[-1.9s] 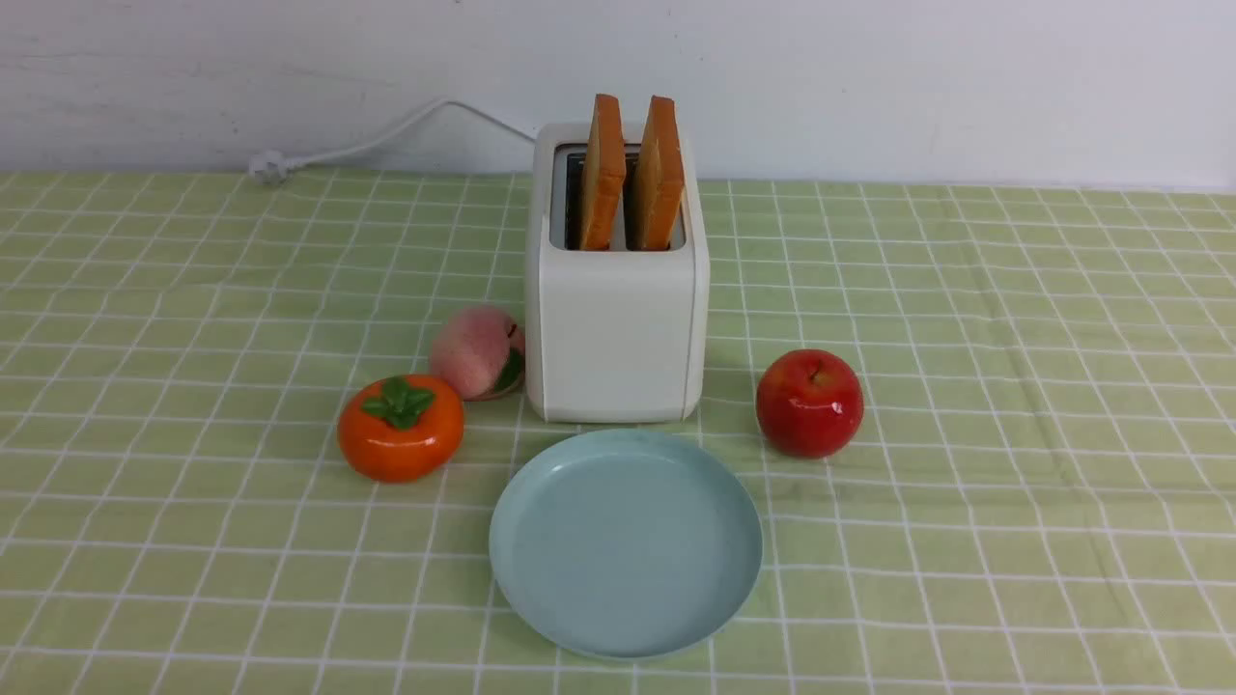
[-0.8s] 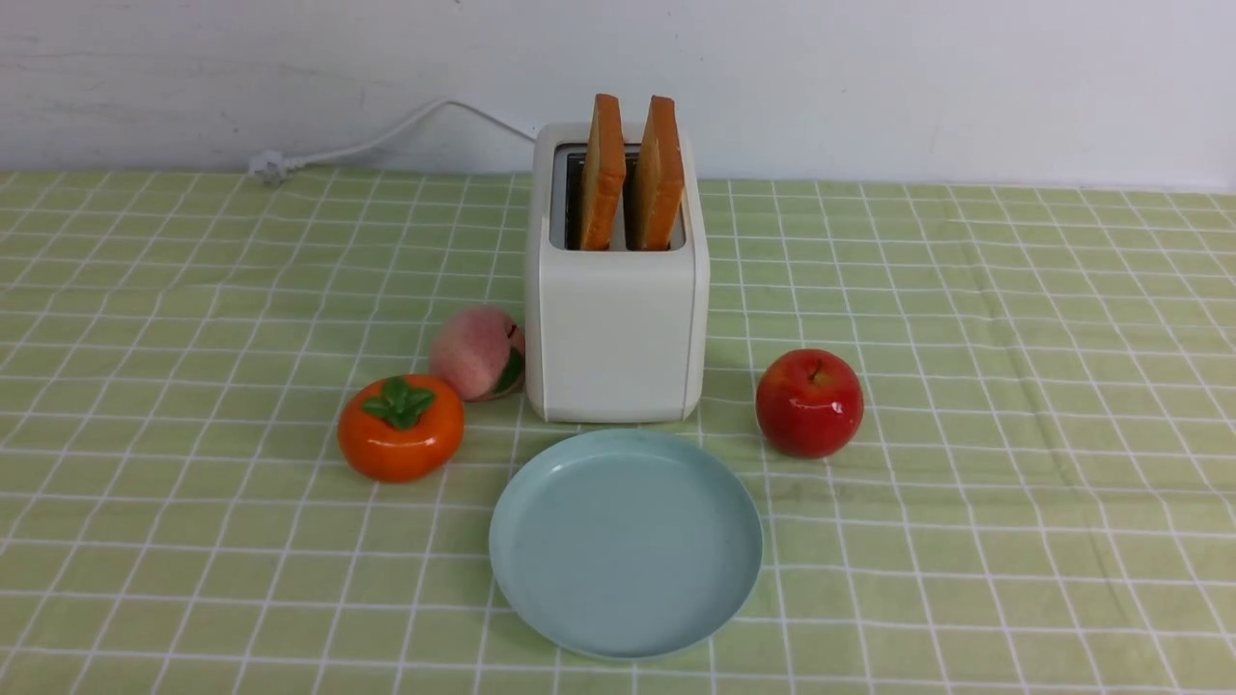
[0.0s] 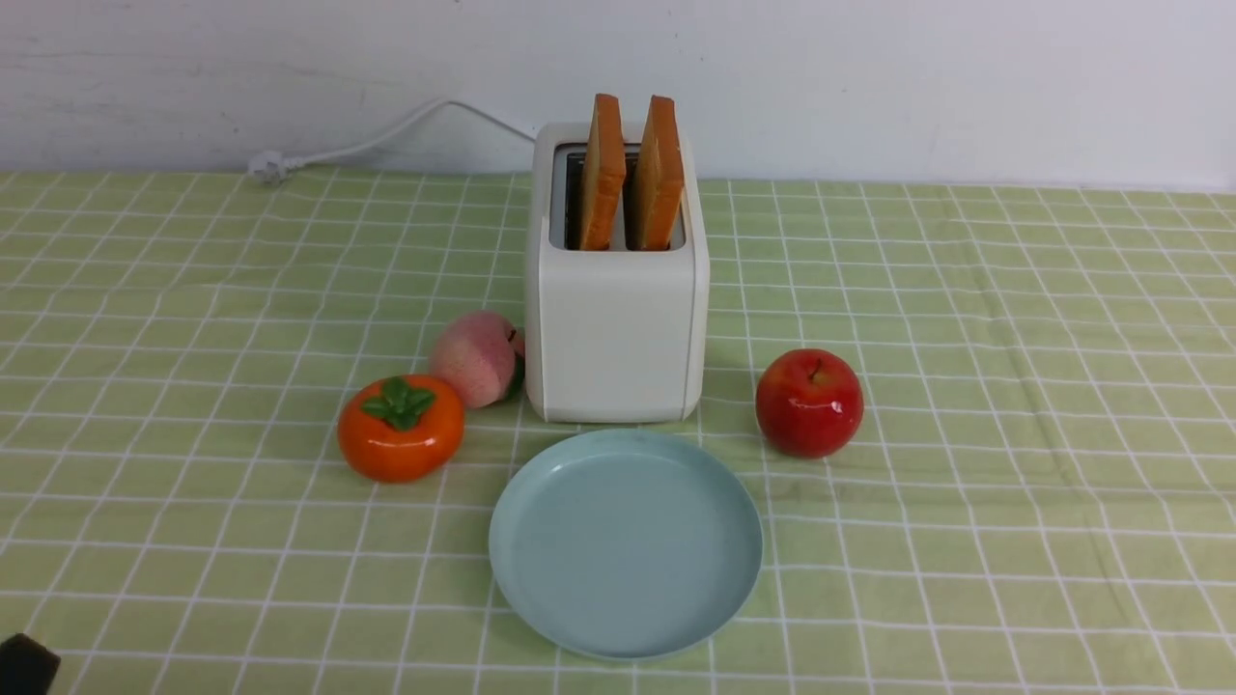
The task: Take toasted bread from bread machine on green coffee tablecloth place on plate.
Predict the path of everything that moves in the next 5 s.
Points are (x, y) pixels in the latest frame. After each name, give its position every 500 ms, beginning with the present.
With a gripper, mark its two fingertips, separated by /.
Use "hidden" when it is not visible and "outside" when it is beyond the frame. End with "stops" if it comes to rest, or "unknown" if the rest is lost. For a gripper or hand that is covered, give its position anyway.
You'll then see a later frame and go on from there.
toasted bread slice: (603, 180) (603, 180) (603, 180) (603, 180) (603, 180) (590, 176) (585, 173) (591, 148) (591, 70) (593, 160) (638, 377)
robot's left gripper: (2, 682)/(36, 664) outside outside (455, 169)/(455, 169) (556, 173)/(623, 174) (579, 184)/(640, 184) (581, 156)/(619, 154) (588, 139)/(605, 139) outside (553, 49)/(576, 47) (611, 402)/(629, 398)

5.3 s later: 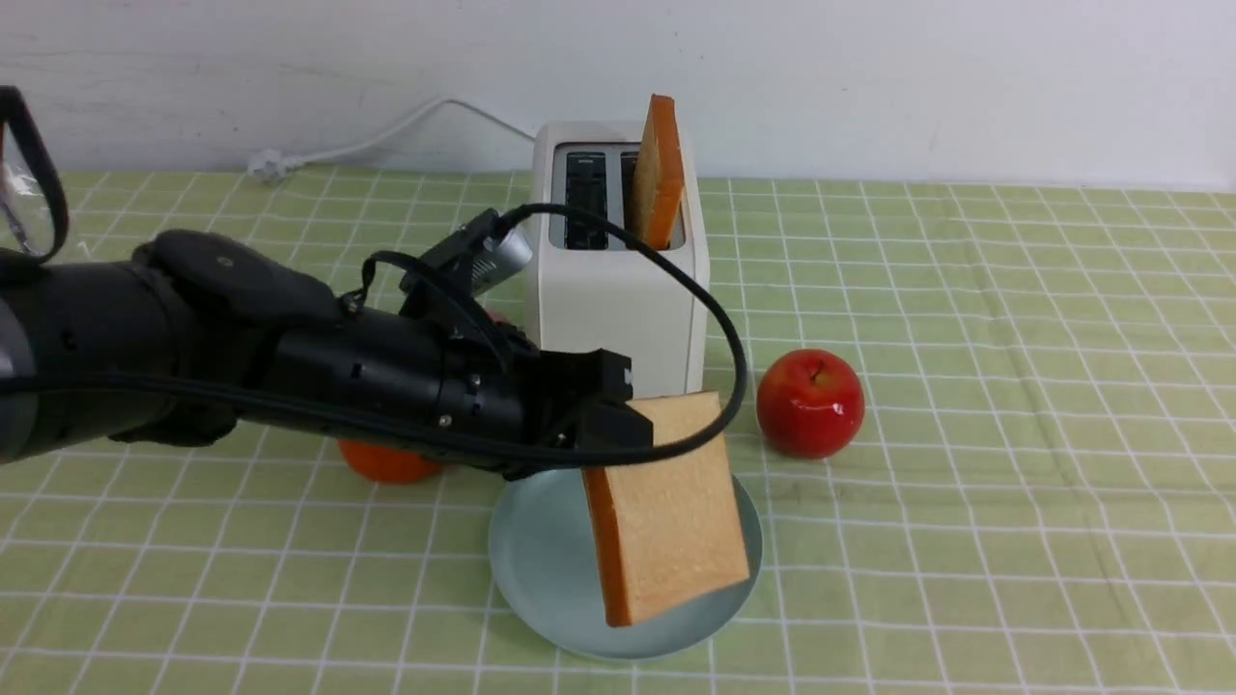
toasted bread slice: (664, 508) (645, 543) (619, 549) (608, 558) stops
toasted bread slice: (659, 180) (659, 180) (659, 180) (659, 180) (659, 180) (659, 180) (659, 180) (655, 175) (778, 90) (721, 374) (591, 488)
robot's left gripper: (626, 445)/(642, 440) (609, 484)/(626, 480) (528, 432)/(615, 428) (458, 193)/(506, 205) (298, 334)/(298, 334) (129, 417)/(129, 417) (130, 419)/(130, 419) (132, 420)/(132, 420) (133, 422)/(133, 422) (174, 483)/(174, 483) (182, 497)/(182, 497)
robot's right gripper: outside outside outside outside (1026, 435)/(1029, 434) (707, 196)/(726, 192) (616, 167)/(705, 171) (647, 173)/(665, 173) outside (811, 345)/(832, 341) (574, 447)/(589, 448)

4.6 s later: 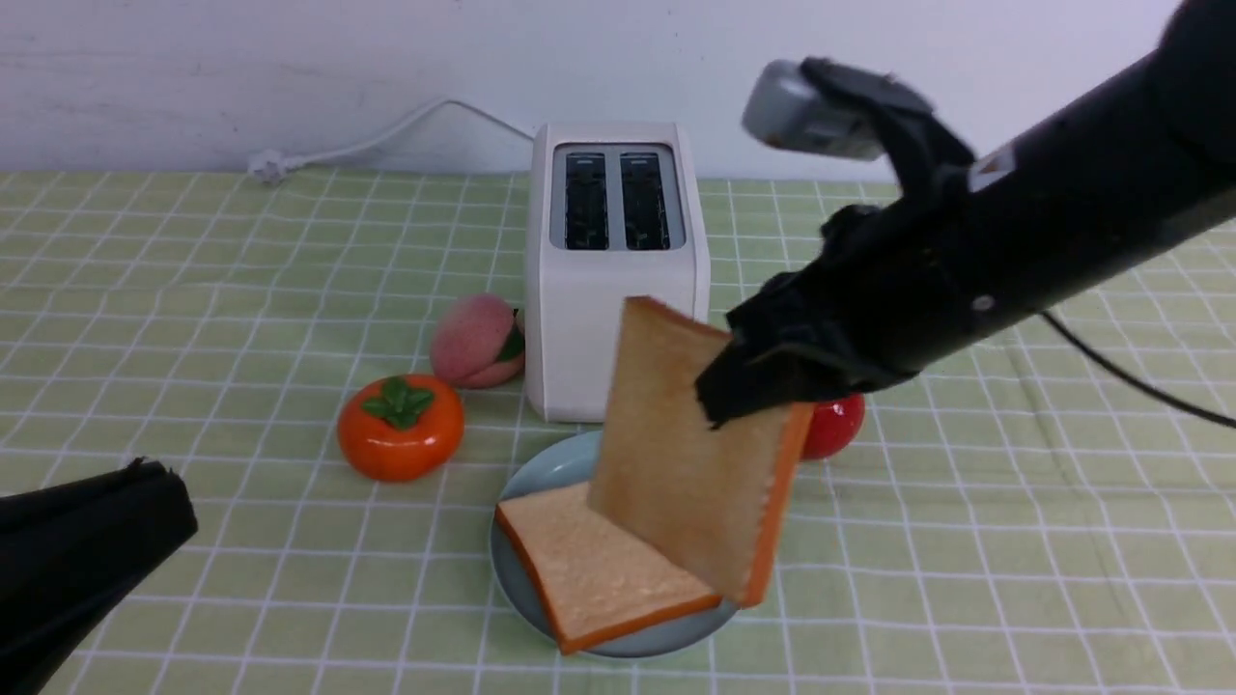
toasted bread slice: (699, 450) (564, 498) (608, 494) (615, 504) (621, 514) stops
robot's left gripper: (178, 491)/(178, 491) (182, 497)/(182, 497) (182, 498)/(182, 498) (178, 496)/(178, 496) (121, 461)/(121, 461) (137, 645)/(137, 645) outside stops
robot's right gripper: (720, 389)/(739, 385) (574, 454)/(589, 455) (624, 437)/(666, 443) (856, 353)/(908, 340) outside outside (1215, 624)/(1222, 623) (1193, 688)/(1202, 686) outside outside outside

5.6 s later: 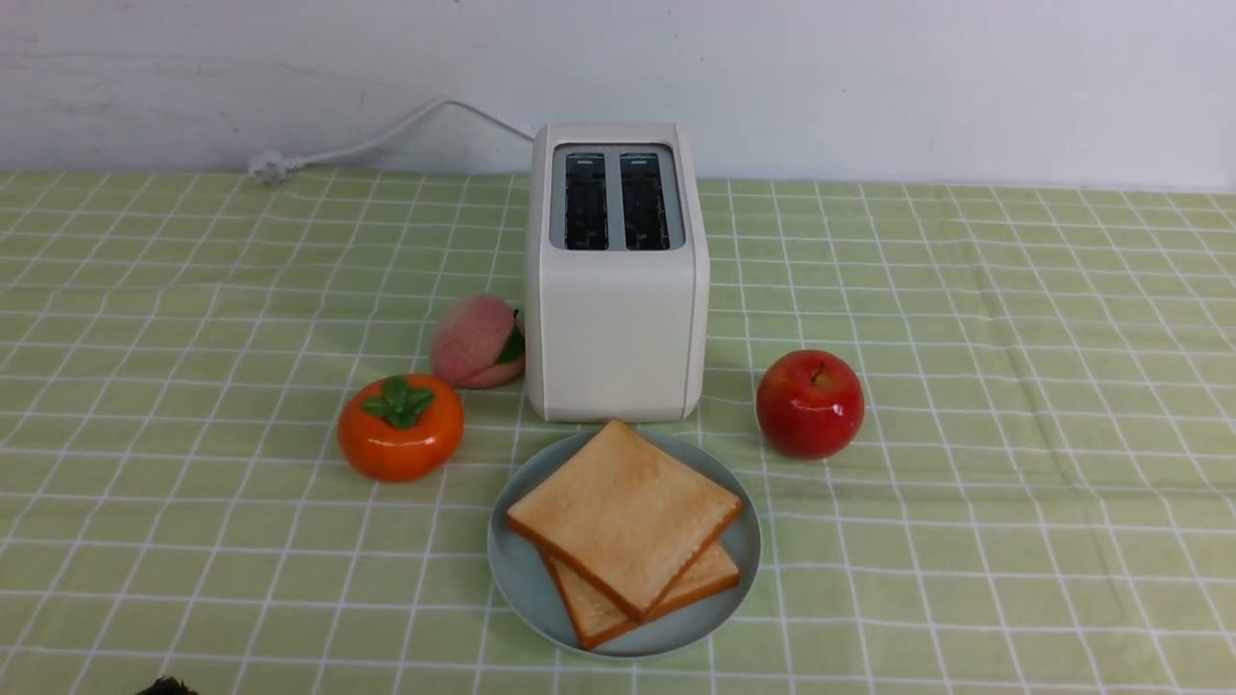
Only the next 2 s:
robot's left gripper: outside (65, 619)/(65, 619) outside outside outside

